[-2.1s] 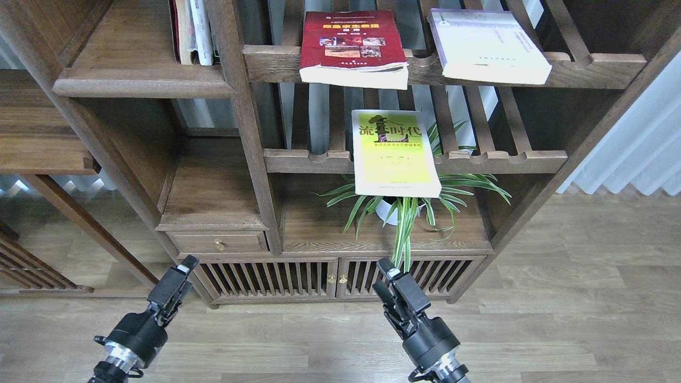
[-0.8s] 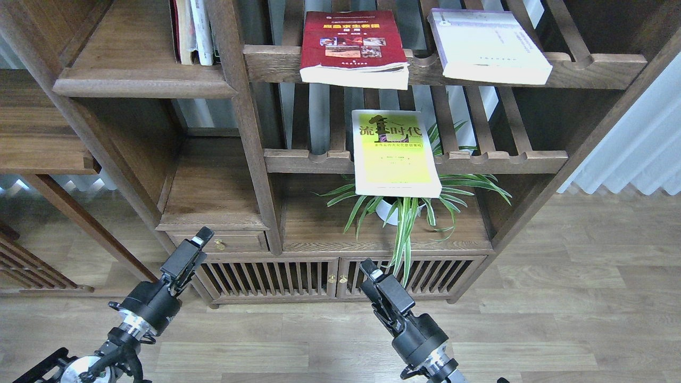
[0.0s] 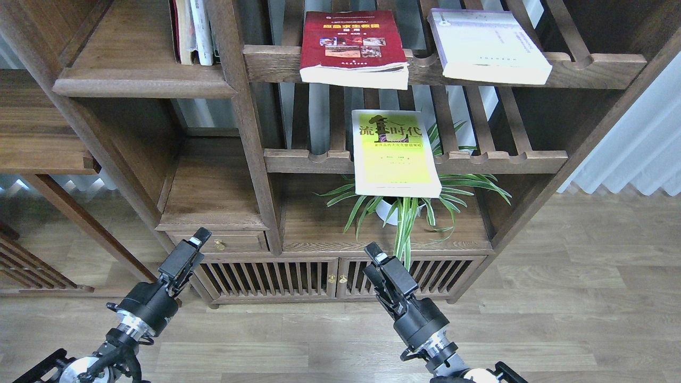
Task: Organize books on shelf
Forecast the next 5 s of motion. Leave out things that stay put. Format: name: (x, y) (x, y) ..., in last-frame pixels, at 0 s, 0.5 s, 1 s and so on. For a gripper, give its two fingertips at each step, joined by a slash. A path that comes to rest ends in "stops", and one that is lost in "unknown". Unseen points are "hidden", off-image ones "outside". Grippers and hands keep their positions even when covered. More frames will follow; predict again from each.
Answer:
yellow-green book: (395, 153) (395, 153) (395, 153) (395, 153) (395, 153) (382, 158) (349, 185) (317, 257) (286, 310) (284, 316) (287, 323)
robot's left gripper: (189, 228)/(228, 254) (187, 229)/(227, 254) (186, 230)/(226, 256) (184, 231)/(224, 256) (183, 232)/(223, 257) (179, 231)/(219, 256) (168, 234)/(209, 255) (165, 259)/(203, 284) (207, 252)/(244, 279) (256, 285)/(270, 297) (270, 302)/(272, 304)
robot's right gripper: (387, 244)/(349, 268) (404, 226)/(364, 245) (403, 207)/(362, 224) (406, 187)/(366, 203) (420, 176)/(384, 188) (403, 169)/(401, 170) (351, 206)/(350, 207) (334, 277)/(332, 278) (299, 320)/(297, 322) (292, 327)/(290, 329) (287, 333)/(285, 334)

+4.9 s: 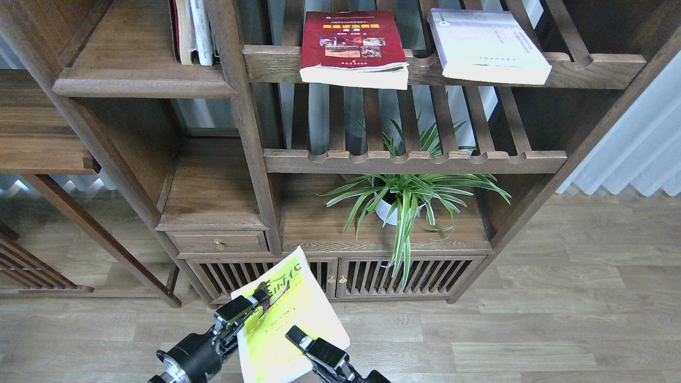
yellow-green book: (288, 321) (282, 328) (253, 328) (149, 315) (113, 273) (78, 222) (44, 171) (46, 117) (102, 61) (79, 14) (115, 5)
robot's left gripper: (269, 300)/(272, 303) (247, 306)/(249, 308) (221, 305)/(222, 306) (130, 285)/(131, 286) (87, 253)/(88, 254) (28, 203)/(28, 204) outside outside outside outside outside
robot's right gripper: (287, 332)/(286, 334) (306, 322)/(296, 332) (345, 290)/(313, 325) (358, 274)/(325, 307) (358, 274)/(326, 307) (360, 277)/(328, 309) (361, 276)/(328, 308) (365, 275)/(333, 306) (366, 275)/(334, 306) (371, 273)/(338, 303) (370, 271)/(338, 302)

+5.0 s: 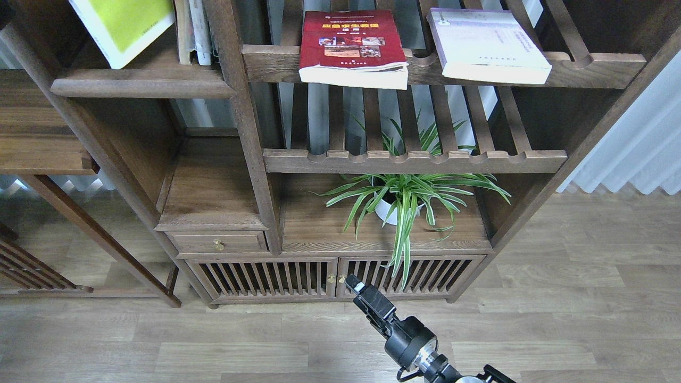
yellow-green book: (117, 4) (126, 2) (129, 2) (148, 5) (152, 9) (151, 13) (153, 15) (156, 17) stops
robot's left gripper: outside outside outside outside outside outside outside outside outside outside (10, 45)/(47, 67)

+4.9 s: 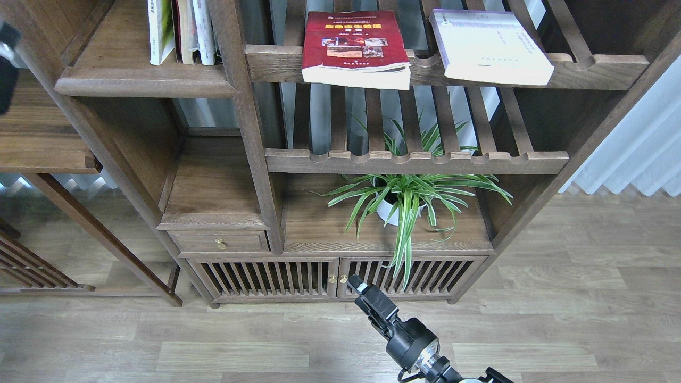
pale lavender book: (490, 47) (490, 47) (490, 47) (490, 47) (490, 47) (490, 47) (490, 47) (490, 47) (490, 47) (492, 41) (509, 66)
robot's left gripper: outside/(35, 52) (88, 154)/(120, 173) (115, 203)/(165, 223) (148, 211)/(196, 228) (147, 216)/(196, 231) (141, 222)/(190, 236) (139, 227)/(187, 240) (143, 226)/(190, 241) (144, 226)/(191, 240) (142, 225)/(190, 239) (137, 224)/(185, 239)
robot's right gripper: (374, 271)/(341, 300) (384, 262)/(349, 289) (389, 254)/(354, 280) (392, 251)/(356, 276) (395, 224)/(357, 247) (427, 173)/(380, 191) (486, 94)/(430, 112) (522, 65)/(464, 81) (527, 44)/(469, 62) (502, 35)/(497, 37) (538, 70)/(536, 71)

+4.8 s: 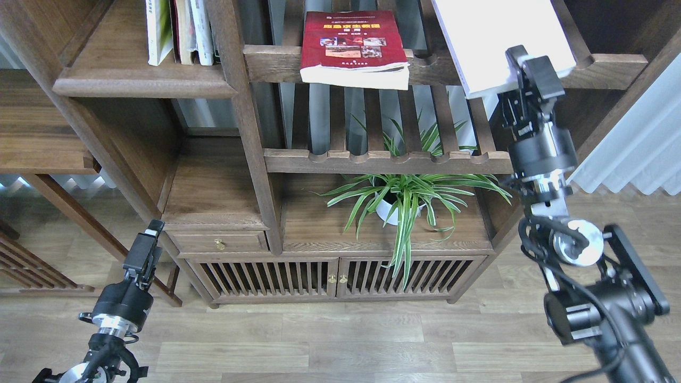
pale lavender book: (502, 35) (523, 131) (527, 223) (411, 262) (360, 280) (335, 302) (309, 314) (235, 294) (180, 251) (155, 174) (129, 97)
robot's left gripper: (139, 225)/(187, 239) (137, 227)/(186, 241) (178, 241)/(223, 256) (246, 256)/(285, 280) (286, 264)/(322, 295) (301, 283)/(322, 303) (321, 310)/(321, 311) (229, 298)/(230, 298) (173, 238)/(174, 238) (151, 171)/(152, 171) (129, 88)/(130, 89)
robot's right gripper: (514, 46)/(511, 47) (583, 138)/(581, 138) (513, 262)/(511, 263) (426, 263)/(425, 263) (379, 292)/(378, 293) (344, 309)/(342, 310) (346, 313)/(331, 327) (423, 280)/(387, 307) (425, 263)/(389, 288) (430, 261)/(394, 284) (433, 260)/(397, 283)

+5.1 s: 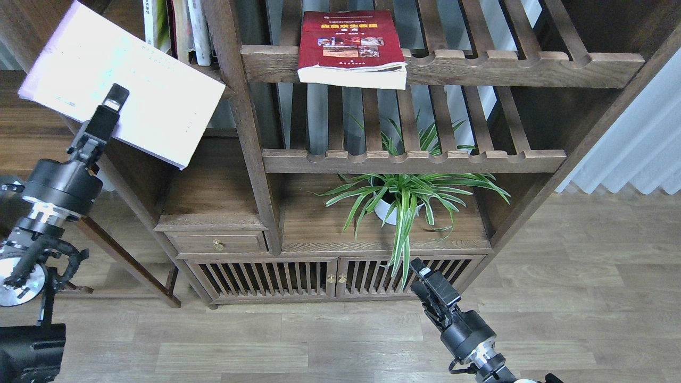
pale lavender book: (122, 84) (98, 37) (57, 9) (63, 1) (82, 1) (94, 1) (114, 1) hidden (132, 1) (142, 4) (152, 11)
robot's left gripper: (113, 80)/(114, 81) outside outside outside outside outside outside outside outside outside outside
robot's right gripper: (434, 261)/(398, 284) (433, 256)/(397, 279) (432, 250)/(396, 273) (431, 243)/(395, 265) (432, 228)/(395, 251) stops

